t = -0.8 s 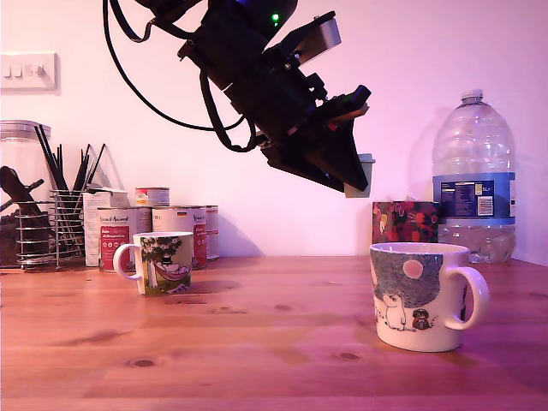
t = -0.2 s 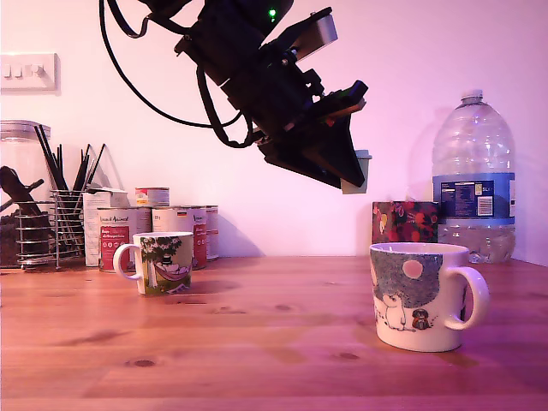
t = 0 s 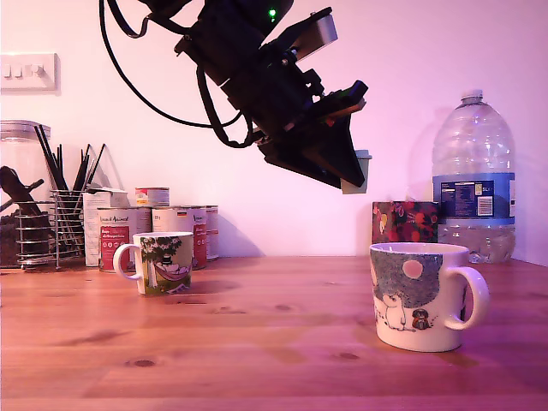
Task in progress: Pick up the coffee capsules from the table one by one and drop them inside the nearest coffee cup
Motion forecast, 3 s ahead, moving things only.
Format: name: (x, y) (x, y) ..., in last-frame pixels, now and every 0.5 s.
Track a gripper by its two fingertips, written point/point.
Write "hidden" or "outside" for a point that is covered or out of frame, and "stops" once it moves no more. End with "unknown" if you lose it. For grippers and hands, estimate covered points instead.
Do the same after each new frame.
pale green coffee capsule: (355, 172) (378, 182) (400, 192) (409, 205) (418, 218) (422, 224) hidden
gripper: (356, 185)/(372, 183) (396, 193)/(415, 191) (388, 207)/(407, 206) (407, 214)/(427, 213) (408, 240)/(427, 240) (398, 238)/(445, 238) (430, 217)/(439, 217)

